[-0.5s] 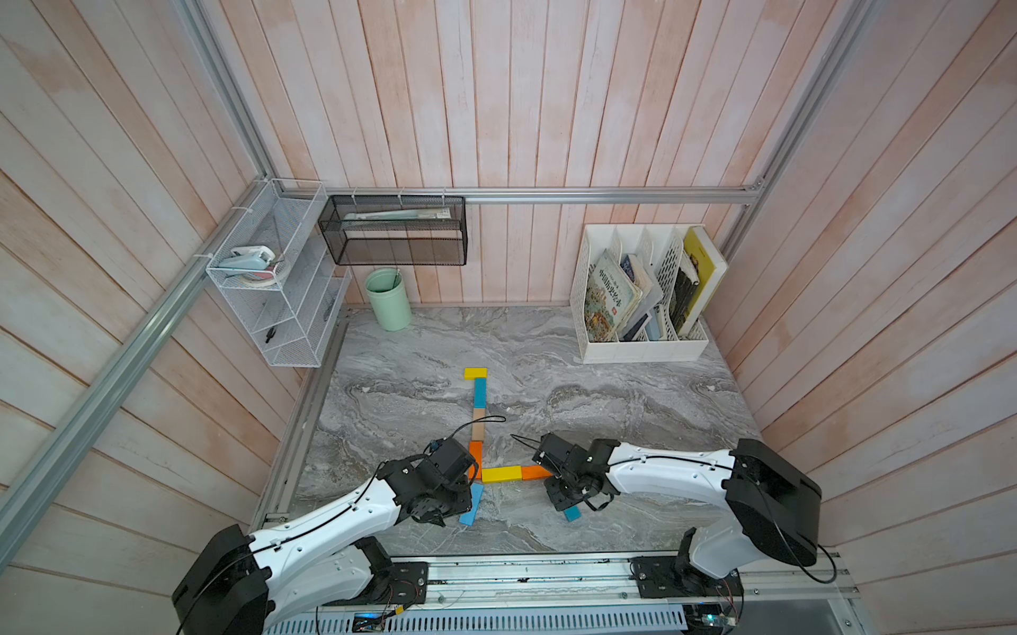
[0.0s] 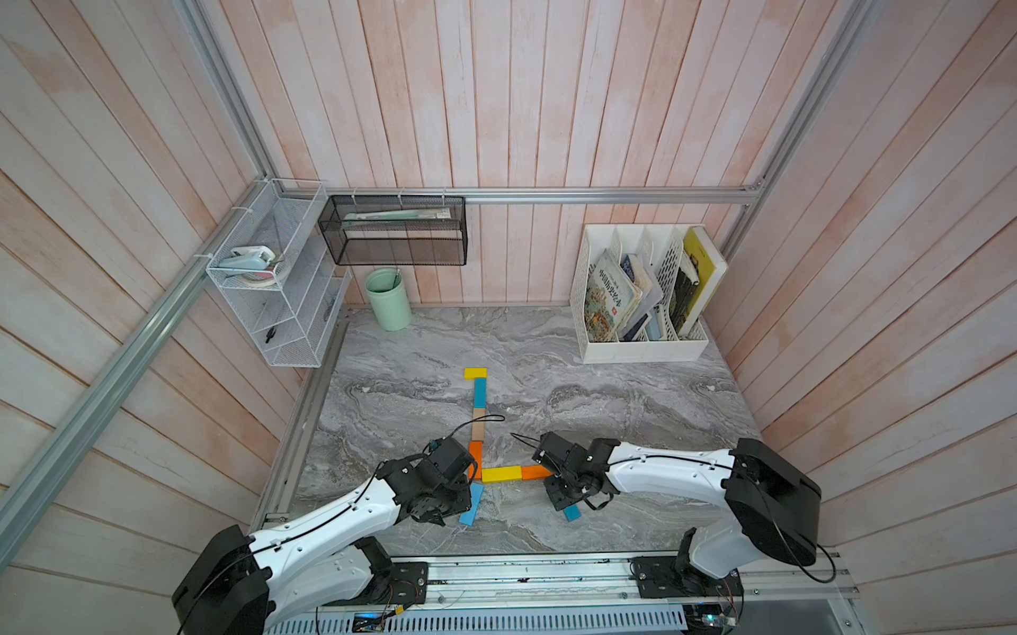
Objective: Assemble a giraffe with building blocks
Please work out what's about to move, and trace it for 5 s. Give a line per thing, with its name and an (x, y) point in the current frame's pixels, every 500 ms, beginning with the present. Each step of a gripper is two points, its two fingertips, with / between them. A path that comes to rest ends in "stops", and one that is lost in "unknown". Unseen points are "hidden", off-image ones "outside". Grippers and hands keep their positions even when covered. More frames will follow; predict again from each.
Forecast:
robot's left gripper: (453, 504)/(468, 500) (455, 517)/(464, 514) (458, 539)/(460, 538) (463, 536)/(465, 535) (465, 533)/(467, 533) (467, 530)/(469, 530) (462, 525)/(465, 524) (452, 520)/(455, 519) (437, 512)/(440, 510) stops
robot's right gripper: (552, 496)/(569, 488) (570, 452)/(573, 451) (584, 480)/(584, 480) (580, 482)/(581, 482) (579, 483)/(580, 483) (576, 483)/(576, 483) (546, 497)/(546, 497) (508, 510)/(508, 510) (485, 523)/(485, 523) (475, 523)/(475, 522) (487, 520)/(487, 520)

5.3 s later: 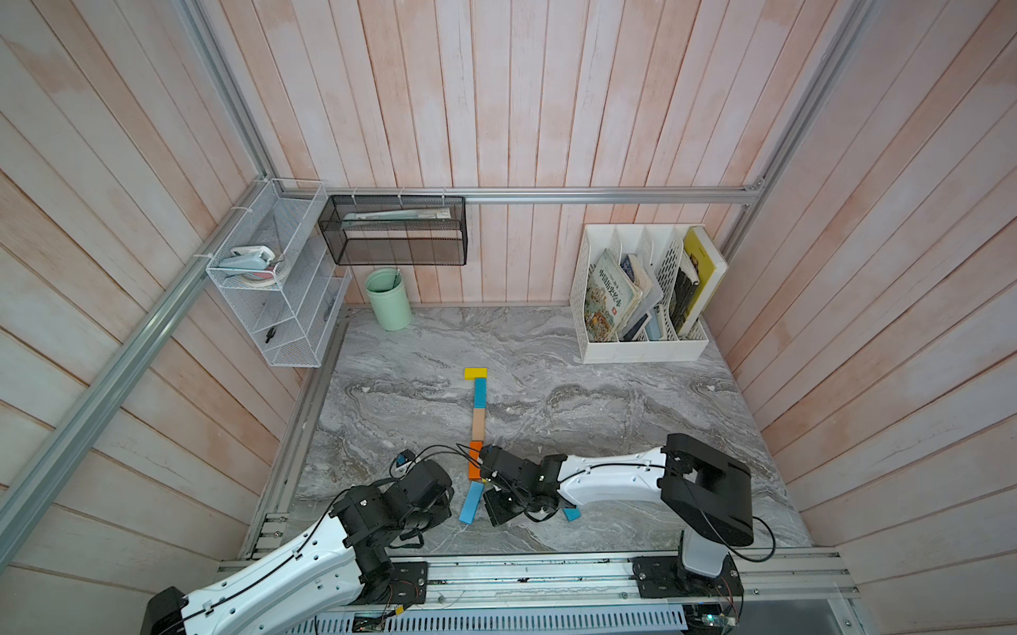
robot's left gripper: (439, 508)/(443, 506) (440, 509)/(444, 507) (440, 509)/(444, 507) (440, 509)/(443, 507) (437, 496)/(447, 492) (404, 425)/(448, 411) (368, 410)/(415, 402) (358, 410)/(401, 402) (367, 398)/(409, 393) (369, 394)/(410, 390) (366, 385)/(406, 380)
robot's right gripper: (490, 509)/(490, 509) (493, 496)/(493, 496) (492, 487)/(492, 487) (492, 486)/(492, 486) (503, 459)/(505, 458) (587, 379)/(630, 372) (628, 387)/(672, 383) (644, 406)/(686, 410) (651, 393)/(693, 398) (657, 391)/(699, 398) (653, 381)/(693, 386)

